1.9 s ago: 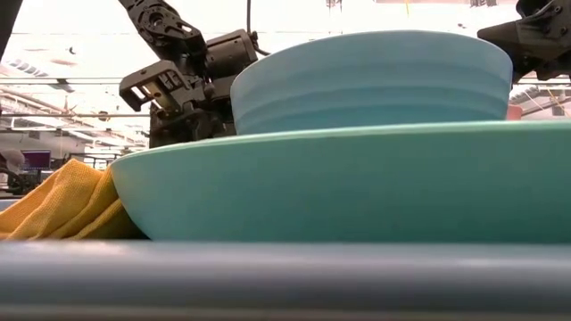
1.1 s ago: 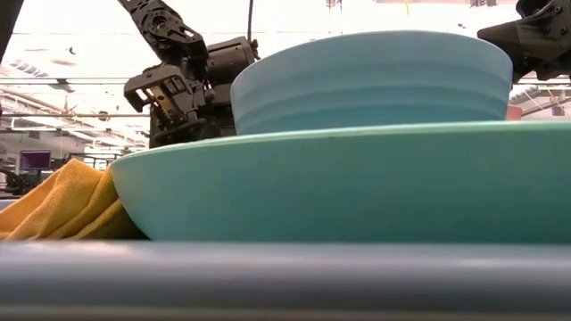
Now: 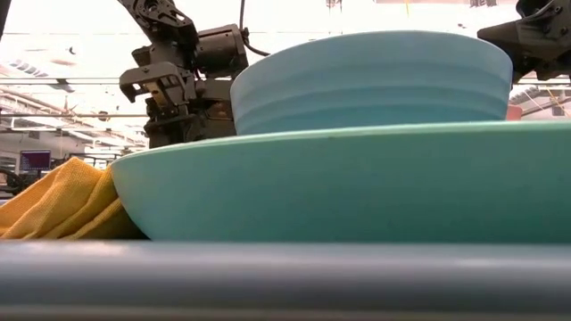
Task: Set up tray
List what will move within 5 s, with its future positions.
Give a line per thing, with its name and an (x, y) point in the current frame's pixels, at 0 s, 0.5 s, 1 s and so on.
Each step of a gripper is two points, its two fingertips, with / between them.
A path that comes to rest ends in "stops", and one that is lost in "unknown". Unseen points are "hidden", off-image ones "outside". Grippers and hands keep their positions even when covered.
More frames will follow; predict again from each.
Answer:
robot's left gripper: (186, 187)/(186, 186) (177, 190)/(177, 189) (176, 192)/(176, 192) (177, 167)/(177, 167) (161, 190)/(160, 188) (162, 190)/(161, 187) (168, 189)/(165, 178) (232, 101)/(236, 85) (273, 45)/(274, 24) (312, 53)/(316, 35) (315, 46)/(318, 29)

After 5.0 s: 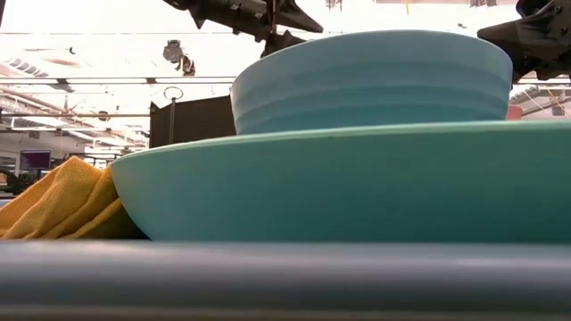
robot's left gripper: (315, 46)/(318, 29) (313, 51)/(315, 35) (294, 18)/outside (245, 17)/(234, 0) (220, 29)/(208, 13) (218, 27)/(203, 10) (216, 34)/(202, 18) (216, 41)/(202, 25) (215, 46)/(201, 31) (215, 49)/(200, 34) (214, 52)/(200, 37)
robot's right gripper: (472, 60)/(463, 67) (472, 0)/(463, 12) (420, 53)/(420, 62) (384, 52)/(397, 75) (370, 108)/(390, 126) (394, 151)/(419, 165) (401, 184)/(430, 193) (407, 199)/(437, 204) (410, 201)/(434, 206) (419, 214)/(439, 216) (427, 216)/(435, 216)

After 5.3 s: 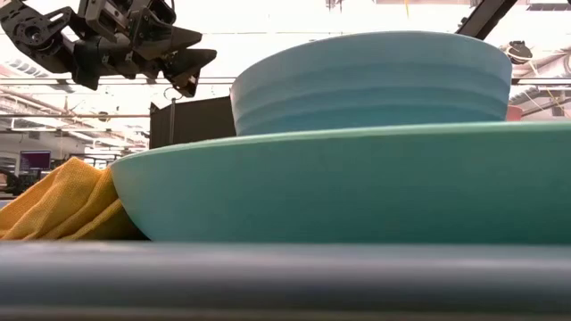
metal spoon with orange handle: hidden hidden hidden hidden hidden (287, 71) (279, 71) (265, 69) (255, 69) (250, 68) (247, 65)
robot's left gripper: (214, 52)/(200, 37) (208, 52)/(191, 37) (203, 47)/(184, 30) (204, 48)/(185, 31) (203, 53)/(184, 35) (200, 56)/(181, 36) (219, 52)/(211, 32) (219, 38)/(218, 22) (223, 19)/(226, 9) (229, 19)/(233, 11) (232, 27)/(237, 19)
robot's right gripper: (431, 216)/(432, 216) (422, 203)/(423, 203) (401, 171)/(401, 172) (356, 126)/(356, 126) (320, 86)/(320, 86) (280, 69)/(280, 69) (271, 72)/(271, 72) (270, 87)/(270, 87) (263, 87)/(263, 87) (258, 86)/(258, 86) (251, 84)/(251, 84)

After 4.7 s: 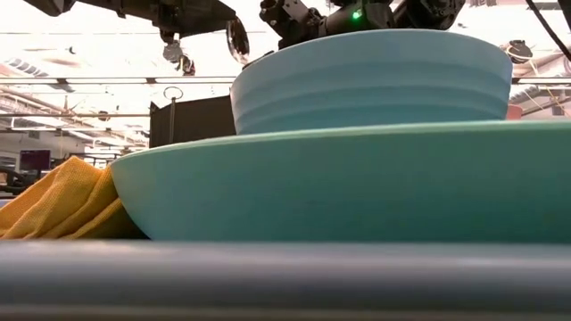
metal spoon with orange handle: (249, 67) (246, 64) (245, 64) (245, 66) (244, 59) (244, 51) (225, 56) (200, 32) (182, 7) (150, 45) (114, 98)
robot's left gripper: (230, 22)/(234, 14) (233, 31)/(237, 23) (233, 30)/(234, 28) (233, 34)/(233, 33) (233, 8)/(233, 7) (232, 5)/(232, 5) (224, 8)/(225, 8) (212, 1)/(212, 1) (198, 7)/(198, 7) (197, 41)/(197, 41) (180, 99)/(180, 98)
robot's right gripper: (255, 86)/(255, 86) (251, 84)/(251, 84) (249, 84)/(249, 84) (244, 84)/(248, 82) (239, 77)/(247, 73) (259, 80)/(268, 75) (285, 75)/(293, 68) (346, 73)/(354, 68) (347, 76)/(354, 72) stops

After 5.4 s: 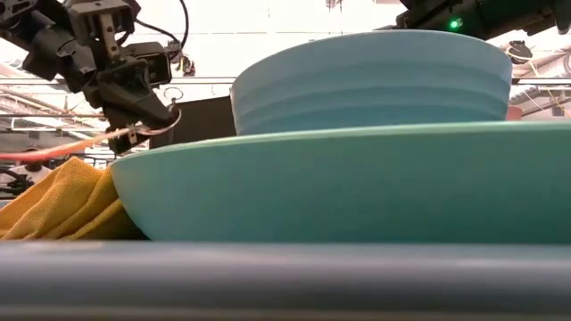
metal spoon with orange handle: (85, 141) (100, 151) (112, 159) hidden hidden hidden hidden hidden hidden hidden hidden
robot's left gripper: (171, 120)/(171, 120) (174, 133)/(174, 132) (187, 150)/(187, 150) (190, 168)/(190, 168) (188, 175)/(188, 174) (185, 184)/(185, 180) (181, 185)/(182, 178) (184, 183)/(184, 176) (182, 192)/(183, 179) (185, 188)/(185, 170) (189, 188)/(189, 171)

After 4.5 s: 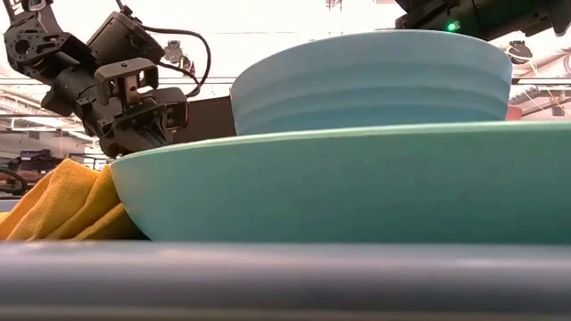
robot's left gripper: (185, 188)/(185, 170) (189, 188)/(189, 171) (211, 160)/(210, 141) (254, 95)/(255, 77) (260, 88)/(264, 76) (278, 112)/(284, 101) (295, 138)/(303, 128) (298, 165)/(307, 155) (303, 170)/(312, 162) (307, 183)/(317, 177) (304, 185)/(314, 181)
robot's right gripper: (343, 78)/(350, 75) (343, 79)/(350, 76) (343, 79)/(350, 76) (343, 78)/(350, 75) (343, 78)/(350, 74) (352, 67)/(360, 63) (352, 63)/(360, 60) stops

